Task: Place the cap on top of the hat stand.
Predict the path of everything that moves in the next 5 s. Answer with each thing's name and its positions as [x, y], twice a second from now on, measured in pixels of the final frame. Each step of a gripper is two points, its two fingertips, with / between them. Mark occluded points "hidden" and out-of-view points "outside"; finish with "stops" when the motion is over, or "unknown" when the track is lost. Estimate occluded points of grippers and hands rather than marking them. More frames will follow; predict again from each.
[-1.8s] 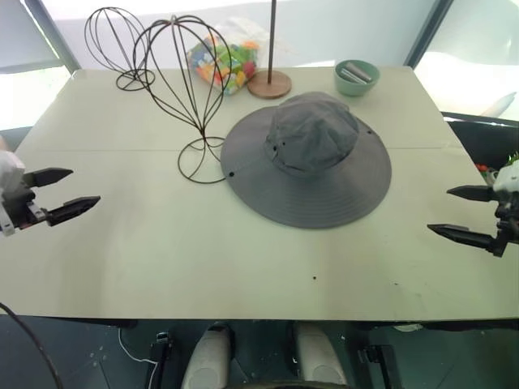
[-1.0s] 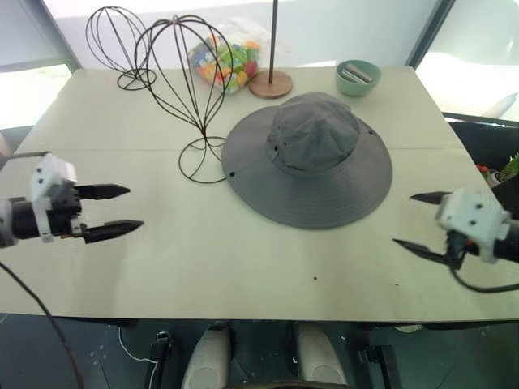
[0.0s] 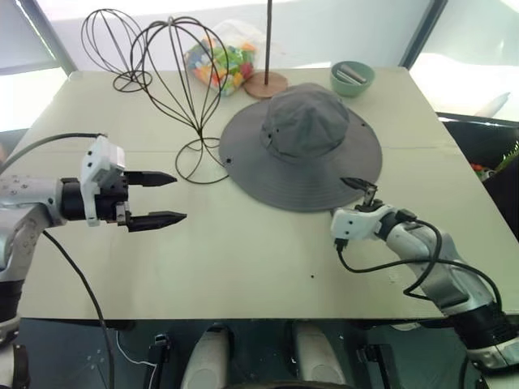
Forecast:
grey wide-brimmed hat: [300, 148] [298, 147] [298, 145] [301, 141] [312, 121] [326, 84] [343, 38] [296, 17] [305, 7] [280, 3] [246, 3]
left gripper: [178, 179]/[187, 215] [176, 174]/[187, 211] [175, 172]/[187, 209] [177, 170]/[189, 206] [177, 168]/[191, 204] [173, 151]/[187, 186] [143, 129]/[163, 162] [101, 96]/[126, 126] [86, 91]/[113, 120] [80, 92]/[110, 119] [71, 94]/[103, 120]
right gripper: [340, 178]/[328, 207] [322, 177]/[317, 205] [322, 168]/[316, 197] [326, 169]/[321, 185] [349, 156]/[347, 161] [384, 105]/[383, 110] [421, 23]/[421, 29] outside outside outside outside

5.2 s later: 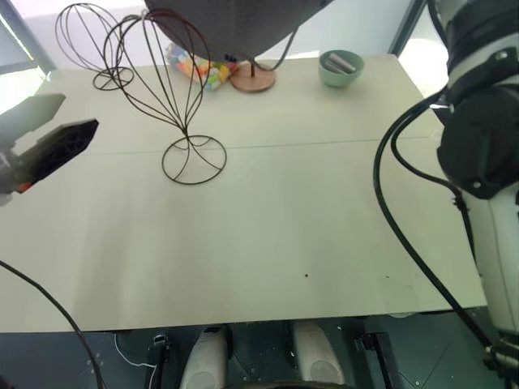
grey wide-brimmed hat: [239, 3] [242, 2] [184, 5] [116, 24] [148, 57] [163, 84] [172, 107] [170, 110] [166, 111] [173, 111] [174, 111]
left gripper: [66, 96]/[99, 122] [64, 97]/[97, 122] [45, 93]/[81, 116] [10, 91]/[49, 109] outside outside outside outside outside outside [0, 107]/[19, 128]
right gripper: outside outside outside outside [219, 0]/[218, 2] [213, 55]/[214, 61] [217, 118]/[217, 123] [219, 131]/[220, 136] [222, 140]/[222, 145] [251, 129]/[238, 165] [320, 127]/[301, 164]

